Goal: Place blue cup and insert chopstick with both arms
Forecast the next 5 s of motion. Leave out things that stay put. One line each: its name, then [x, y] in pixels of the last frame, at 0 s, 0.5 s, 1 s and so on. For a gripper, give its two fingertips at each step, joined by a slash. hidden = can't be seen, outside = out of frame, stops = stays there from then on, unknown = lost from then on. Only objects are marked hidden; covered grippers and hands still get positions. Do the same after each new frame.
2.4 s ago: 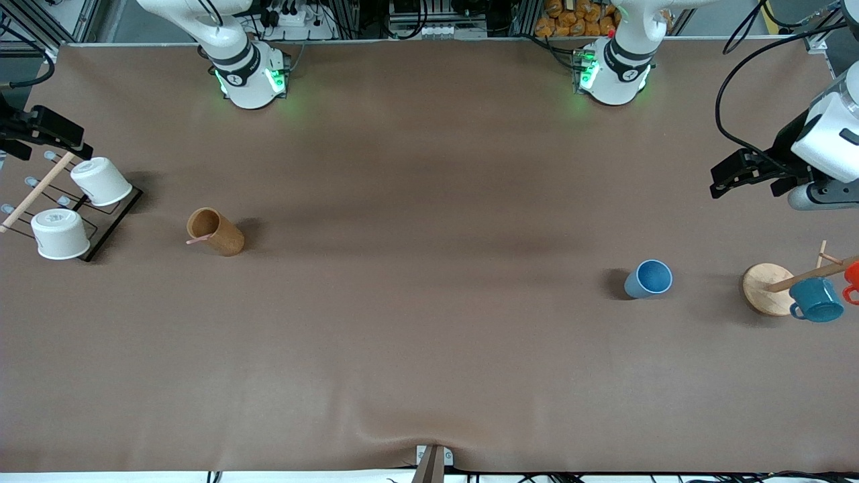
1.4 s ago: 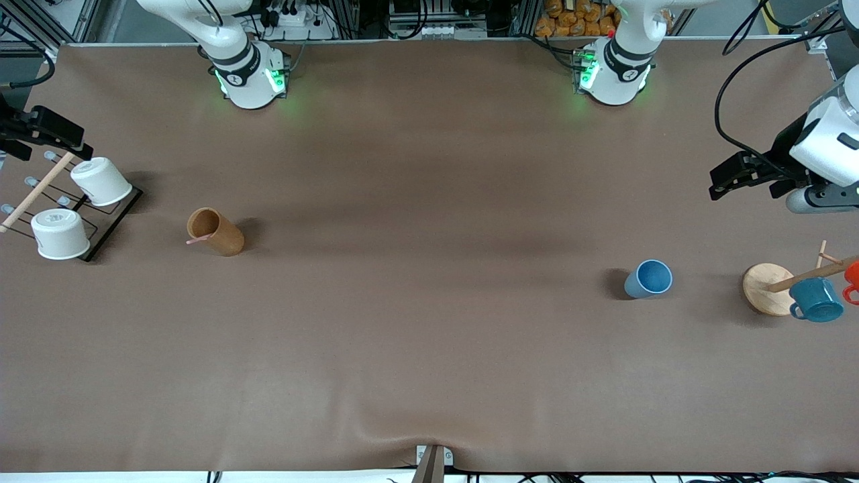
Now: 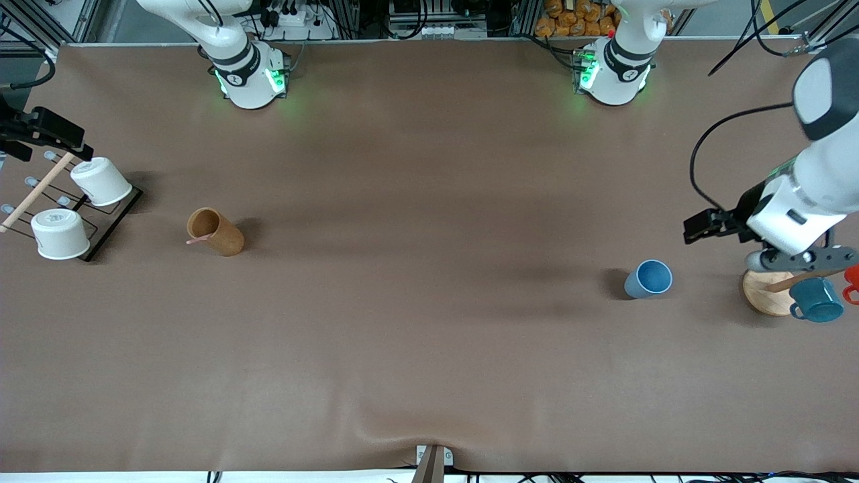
blue cup: [648, 279] [648, 279] [648, 279] [648, 279] [648, 279] [659, 277] [650, 272] [603, 262] [506, 241] [461, 238] [437, 239]
robot's left gripper: [689, 239]/[738, 237] [657, 265]/[700, 264] [667, 268]/[706, 264] [659, 273]/[696, 270] [659, 277]/[673, 275] [676, 280]/[678, 280] [669, 272]/[672, 272] [637, 266]/[639, 266] [520, 239]/[522, 239] [456, 228]/[458, 228] [449, 237]/[451, 236]
robot's right gripper: [33, 156]/[90, 156] [33, 156]/[90, 156] [34, 157]/[91, 157] [35, 158]/[91, 158] [35, 159]/[91, 159] [31, 159]/[88, 159] [32, 159]/[89, 159] [33, 159]/[90, 159] [39, 163]/[95, 164] [45, 166]/[101, 165] [92, 181]/[146, 176]

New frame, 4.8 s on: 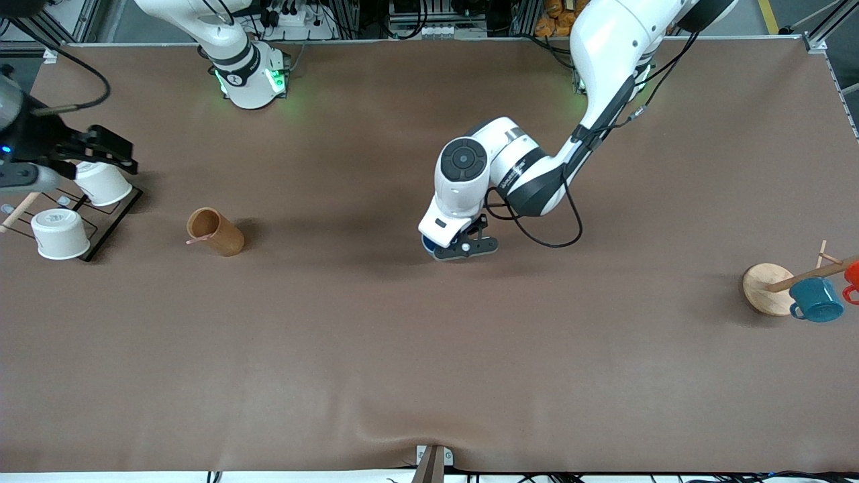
pink chopstick: [209, 236] [209, 236] [209, 236] [209, 236] [209, 236] [211, 236] [212, 235] [201, 228] [198, 221] [250, 225] [317, 228]
robot's left gripper: [454, 237]/[456, 236] [446, 237]/[449, 237] [438, 242]/[461, 239] [549, 262]/[596, 249] [636, 252]/[685, 234] [682, 237]/[735, 222] [753, 211]/[810, 202] [763, 202]/[820, 196] [757, 194]/[812, 190] [750, 180]/[806, 176] [731, 174]/[789, 172]
robot's right gripper: [78, 174]/[134, 169] [116, 202]/[166, 198] [145, 231]/[190, 229] [165, 243]/[206, 241] [177, 241]/[209, 239] [185, 238]/[205, 237] [193, 237]/[197, 237] [179, 228]/[184, 227] [165, 217]/[170, 216] [223, 210]/[228, 209] [287, 211]/[292, 209]

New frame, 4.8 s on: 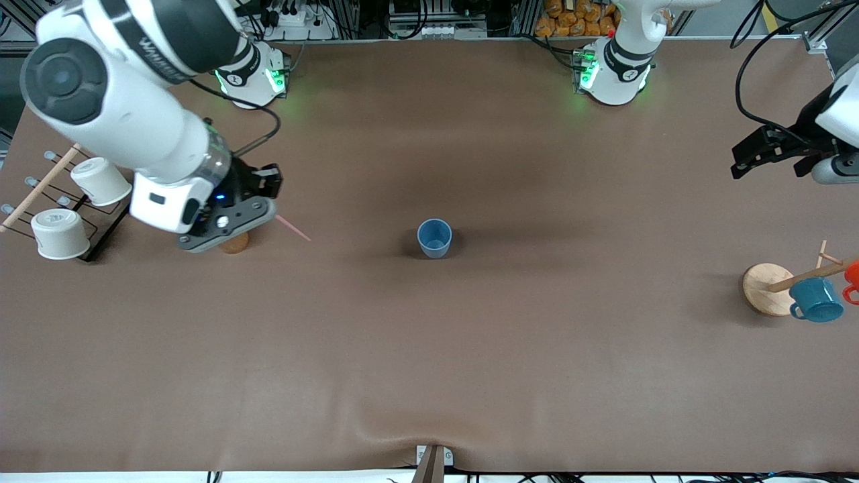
pink chopstick: [290, 225] [367, 233] [411, 237] [421, 234] [419, 224] [427, 222] [429, 230] [424, 233] stops
robot's right gripper: [263, 209]/[268, 206] [350, 215]/[354, 212] [410, 216]/[414, 213] [410, 218]/[414, 215] [406, 209]/[410, 207] [418, 200]/[422, 197] [417, 212]/[424, 208] [395, 226]/[428, 206] [373, 234]/[415, 212] [282, 236]/[336, 219] [225, 206]/[281, 193]

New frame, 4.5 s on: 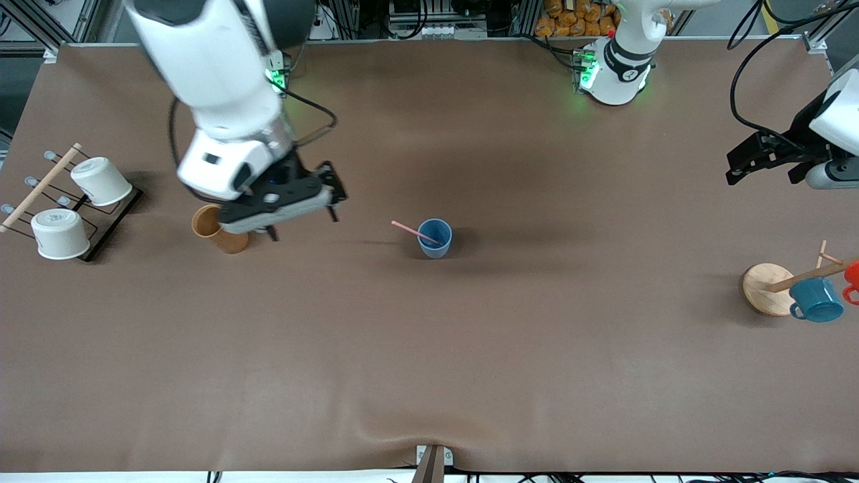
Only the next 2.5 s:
robot's right gripper: [278, 236]/[333, 218] [217, 204]/[274, 192] [40, 179]/[103, 167] [4, 150]/[69, 139] [24, 153]/[85, 142] [50, 163]/[107, 150]

